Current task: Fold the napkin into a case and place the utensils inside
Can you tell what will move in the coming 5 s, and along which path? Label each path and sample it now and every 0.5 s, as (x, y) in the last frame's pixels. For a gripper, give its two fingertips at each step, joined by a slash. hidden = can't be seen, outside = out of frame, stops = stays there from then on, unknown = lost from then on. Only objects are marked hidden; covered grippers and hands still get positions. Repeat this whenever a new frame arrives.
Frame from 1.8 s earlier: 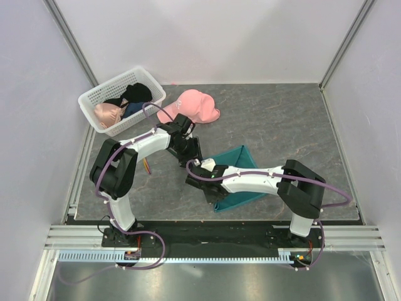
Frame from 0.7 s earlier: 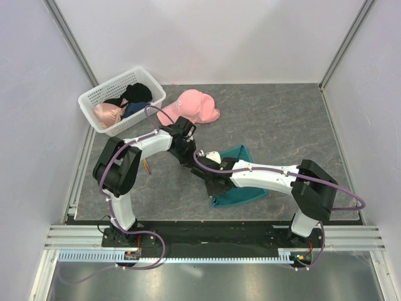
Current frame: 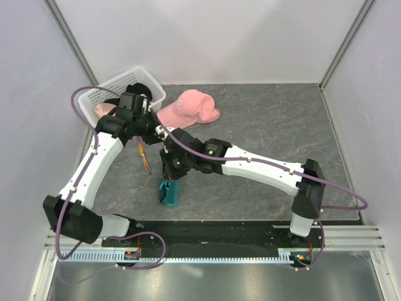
teal cloth napkin: (167, 176) (197, 185) (209, 186) (213, 184) (217, 183) (220, 182) stops
robot's left gripper: (171, 137)/(171, 137) (220, 158)/(220, 158) (243, 162)/(245, 162) (232, 147)/(246, 145) (233, 187)/(242, 188) (240, 209)/(252, 212) (241, 205)/(251, 207) (240, 207)/(245, 208) (245, 207)/(245, 207) (247, 209)/(249, 209) (229, 188)/(237, 188)
robot's right gripper: (163, 179)/(163, 179) (214, 199)/(214, 199) (233, 206)/(238, 207) (249, 179)/(262, 185) (252, 167)/(252, 167) (253, 190)/(255, 191) (252, 204)/(254, 206) (250, 204)/(252, 206) (248, 207)/(248, 207) (248, 207)/(248, 207) (250, 185)/(260, 189)

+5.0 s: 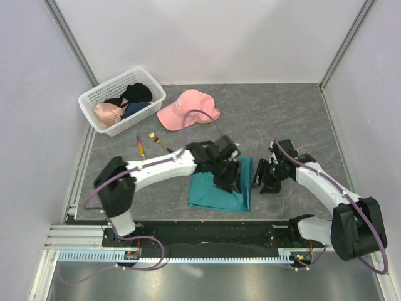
teal cloth napkin: (221, 182) (221, 182) (221, 182) (221, 181) (221, 181) (224, 179) (226, 177) (227, 176) (231, 176) (235, 176) (235, 176)
robot's left gripper: (232, 191)/(241, 192) (198, 155)/(203, 153) (198, 148)/(203, 147) (197, 150)/(201, 150) (198, 151)/(199, 151) (195, 151)/(195, 151) (189, 149)/(191, 149) (181, 156)/(185, 155) (184, 162)/(188, 160) (183, 163)/(187, 162) (174, 159)/(179, 156)
robot's right gripper: (250, 188)/(260, 192) (248, 160)/(254, 162) (247, 160)/(251, 162) (247, 158)/(251, 160) (249, 157)/(251, 157) (252, 156)/(252, 156) (255, 145)/(265, 147) (240, 169)/(243, 169) (263, 191)/(263, 191) (237, 172)/(245, 171) (203, 203)/(214, 199)

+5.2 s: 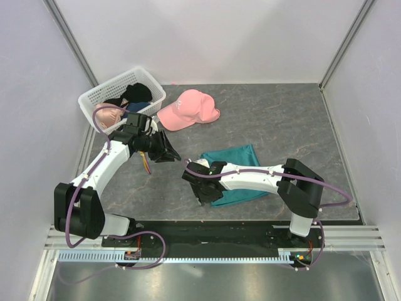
teal cloth napkin: (235, 176) (234, 176) (233, 176) (235, 174) (238, 173) (240, 173) (240, 173) (229, 178) (223, 182) (228, 183) (233, 184)
robot's left gripper: (174, 159)/(179, 156) (174, 159)/(178, 156) (173, 161)/(181, 155) (182, 165)/(193, 156) (192, 168)/(204, 159) (197, 171)/(209, 164) (202, 166)/(207, 163) (197, 162)/(197, 162) (194, 158)/(194, 158) (207, 160)/(207, 160) (217, 160)/(217, 160)
robot's right gripper: (203, 204)/(213, 200) (207, 205)/(216, 201) (213, 202)/(214, 202) (221, 193)/(221, 193) (231, 193)/(231, 193) (233, 189)/(233, 189) (232, 189)/(232, 189) (221, 202)/(221, 202) (217, 202)/(217, 202) (228, 208)/(228, 208) (232, 210)/(232, 210)

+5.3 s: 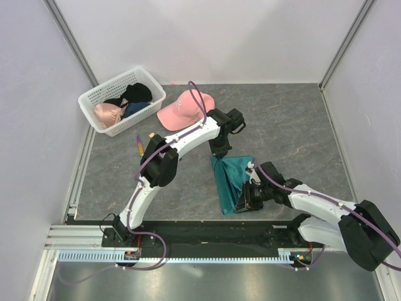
robot's left gripper: (219, 158)/(219, 158) (220, 157)/(220, 157) (221, 158)/(221, 158) (224, 158)/(224, 158) (231, 159)/(231, 159) (232, 161)/(232, 161) (230, 160)/(239, 158) (234, 154)/(239, 153) (232, 157)/(232, 157) stops
robot's right gripper: (234, 211)/(236, 212) (235, 163)/(242, 166) (231, 159)/(231, 159) (228, 159)/(228, 159) (227, 156)/(227, 156) (232, 150)/(232, 150) (242, 156)/(242, 156) (248, 163)/(248, 163) (246, 165)/(246, 165) (242, 160)/(242, 160) (241, 162)/(241, 162)

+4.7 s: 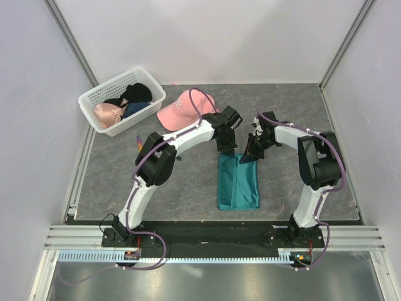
robot's left gripper: (234, 156)/(234, 156) (234, 156)/(234, 156) (230, 163)/(230, 163) (222, 191)/(222, 191) (218, 196)/(218, 196) (212, 196)/(212, 196) (211, 196)/(211, 196) (211, 195)/(211, 195) (222, 191)/(222, 191) (223, 194)/(223, 194) (224, 203)/(224, 203)
robot's right gripper: (241, 162)/(241, 162) (241, 162)/(241, 162) (246, 162)/(246, 162) (237, 188)/(240, 189) (234, 195)/(238, 196) (228, 200)/(234, 201) (229, 201)/(235, 202) (233, 199)/(233, 199) (237, 198)/(237, 198) stops

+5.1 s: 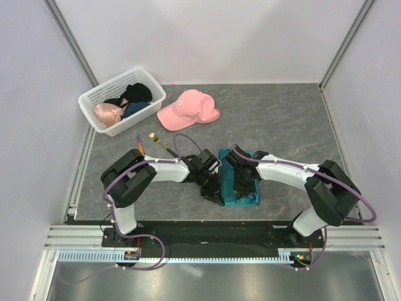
teal cloth napkin: (239, 179) (239, 178) (239, 178) (238, 177) (237, 177) (236, 176) (234, 175) (233, 175) (233, 175) (233, 178) (234, 186)
robot's left gripper: (224, 204)/(224, 204) (224, 203)/(224, 203) (223, 201)/(223, 201) (222, 202)/(222, 202) (223, 190)/(234, 189) (242, 198)/(254, 200) (242, 200)/(257, 205) (241, 196)/(251, 200) (242, 198)/(250, 201) (245, 201)/(245, 201) (243, 207)/(243, 207)
robot's right gripper: (238, 198)/(238, 198) (223, 177)/(229, 178) (221, 176)/(221, 176) (223, 169)/(223, 169) (248, 169)/(261, 173) (250, 190)/(259, 194) (247, 181)/(257, 186) (266, 177)/(279, 185) (265, 181)/(279, 189) (259, 177)/(274, 186) (251, 170)/(263, 178)

